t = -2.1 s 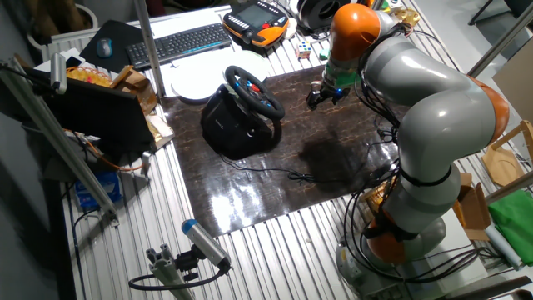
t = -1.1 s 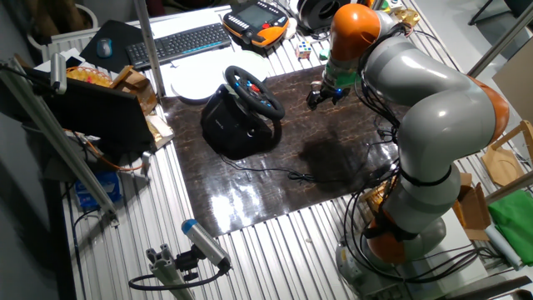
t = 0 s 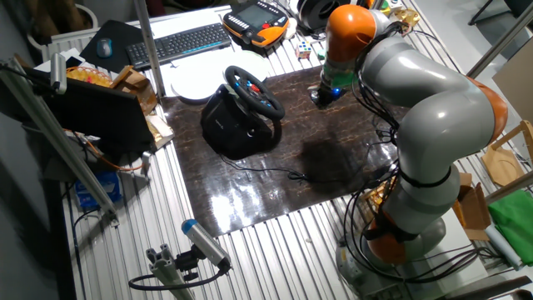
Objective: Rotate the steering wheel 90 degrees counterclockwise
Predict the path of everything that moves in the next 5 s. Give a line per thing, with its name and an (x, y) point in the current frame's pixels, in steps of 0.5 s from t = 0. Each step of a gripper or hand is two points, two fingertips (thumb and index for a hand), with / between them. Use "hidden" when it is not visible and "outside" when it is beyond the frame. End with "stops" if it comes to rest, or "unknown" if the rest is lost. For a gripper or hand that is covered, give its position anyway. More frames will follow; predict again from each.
human hand: outside outside outside outside (170, 13)/(166, 15) (172, 13)/(168, 15) (176, 12)/(171, 15) (178, 11)/(173, 15) (181, 11)/(176, 14) (181, 11)/(176, 14) outside
gripper: (319, 107)/(321, 106) (319, 107)/(319, 107) (318, 107)/(318, 107) (318, 107)/(318, 107) (316, 108)/(316, 108) (315, 108)/(315, 108) (315, 108)/(315, 108) (315, 108)/(315, 108) (314, 108)/(315, 108) (310, 106)/(310, 106) (306, 107)/(306, 108)

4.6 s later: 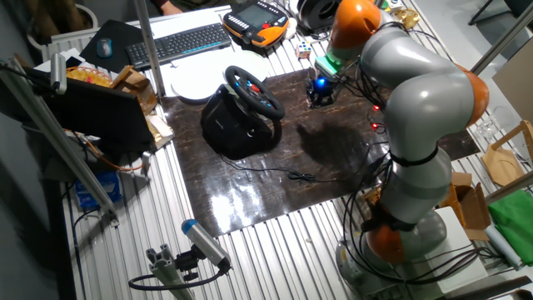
gripper: (309, 106)/(310, 106) (306, 107)/(306, 108) (306, 107)/(306, 107) (306, 107)/(306, 107) (298, 108)/(298, 108) (291, 106)/(291, 106) (286, 105)/(286, 105) stops

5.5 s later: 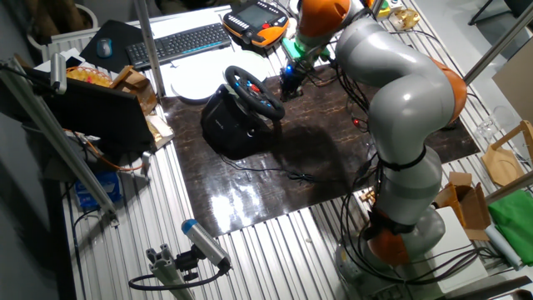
gripper: (281, 99)/(282, 99) (275, 95)/(277, 100) (272, 91)/(277, 103) (269, 91)/(273, 103) (267, 90)/(271, 104) (260, 93)/(263, 107) (255, 94)/(258, 107) (251, 95)/(254, 107) (251, 98)/(252, 106) (252, 98)/(253, 105) (255, 99)/(257, 106)

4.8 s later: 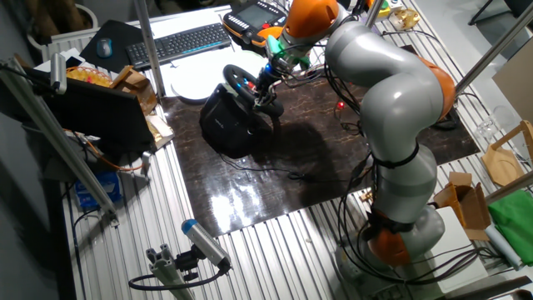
gripper: (254, 98)/(255, 106) (257, 99)/(259, 106) (260, 100)/(261, 107) (262, 102)/(263, 108) (263, 103)/(266, 109) (265, 103)/(268, 110) (265, 104)/(269, 111) (265, 105)/(270, 112) (266, 107)/(271, 113) (269, 109)/(274, 116) (269, 111)/(274, 118)

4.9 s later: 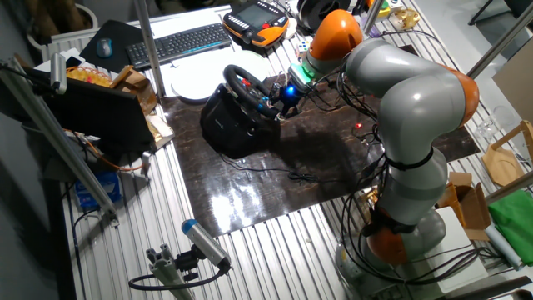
gripper: (269, 111)/(274, 118) (269, 111)/(274, 118) (270, 112)/(275, 118) (269, 112)/(275, 118) (269, 111)/(275, 117) (268, 106)/(279, 119) (265, 99)/(280, 115) (262, 96)/(276, 112) (261, 97)/(272, 112) (260, 98)/(268, 113) (259, 99)/(264, 113)

